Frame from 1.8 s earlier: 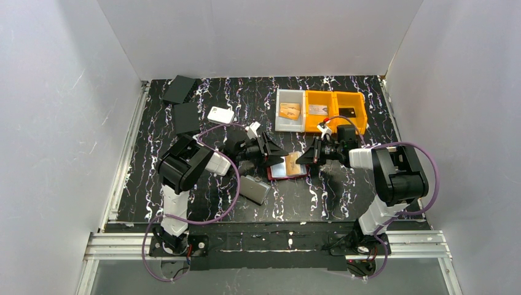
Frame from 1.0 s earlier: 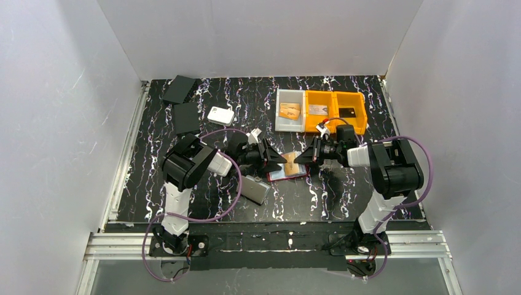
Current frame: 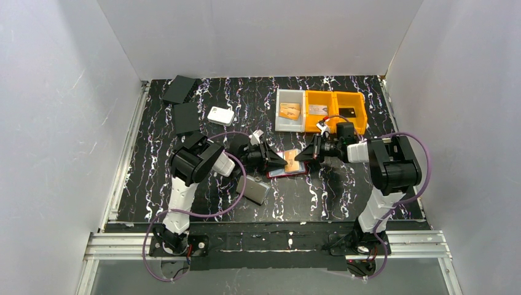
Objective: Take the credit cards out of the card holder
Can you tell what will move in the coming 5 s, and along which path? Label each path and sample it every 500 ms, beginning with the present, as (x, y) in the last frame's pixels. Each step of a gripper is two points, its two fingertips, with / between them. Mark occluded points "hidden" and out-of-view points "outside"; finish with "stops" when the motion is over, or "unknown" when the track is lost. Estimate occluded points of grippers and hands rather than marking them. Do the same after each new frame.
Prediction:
robot's right gripper: (295, 158)/(295, 158) (294, 159)/(295, 159) (298, 153)/(304, 156) (302, 155)/(307, 158) (300, 157)/(303, 159) (301, 156)/(303, 158) (301, 155)/(302, 157) (300, 156)/(302, 158) stops

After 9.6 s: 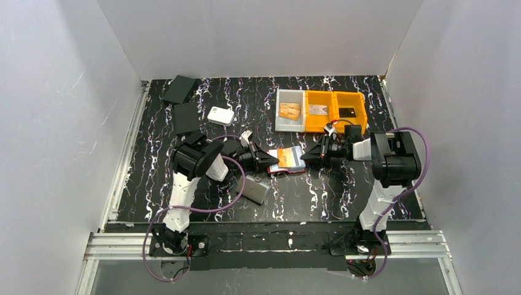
orange credit card: (285, 158) (279, 159) (279, 157) (287, 150) (292, 151) (300, 129) (288, 112) (290, 110) (291, 113) stops
robot's left gripper: (279, 160)/(279, 160) (274, 161)/(274, 161) (274, 160)/(274, 160) (282, 154)/(282, 153) (285, 154)/(285, 153) (252, 145)/(258, 140) (231, 153)/(237, 147) (229, 154)/(234, 151) stops
robot's right gripper: (302, 158)/(302, 158) (303, 159)/(303, 159) (305, 148)/(311, 150) (293, 150)/(296, 151) (294, 147)/(294, 147) (303, 111)/(303, 111) (283, 112)/(283, 112) (295, 104)/(295, 104) (291, 116)/(291, 116) (288, 124)/(288, 124) (289, 120)/(289, 120)

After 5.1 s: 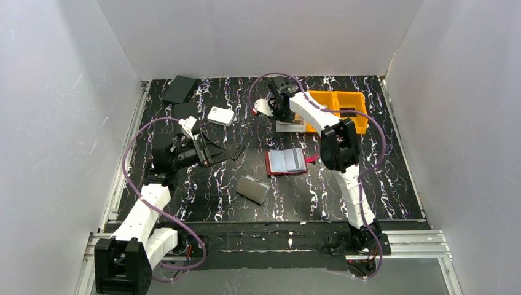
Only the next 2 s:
robot's left gripper: (228, 157)/(234, 153) (228, 158)/(234, 154) (228, 158)/(235, 154) (229, 160)/(235, 152) (219, 151)/(228, 145)
robot's right gripper: (289, 121)/(289, 121) (290, 117)/(290, 116) (290, 112)/(291, 104) (291, 105)/(295, 92) (298, 102)/(313, 83)

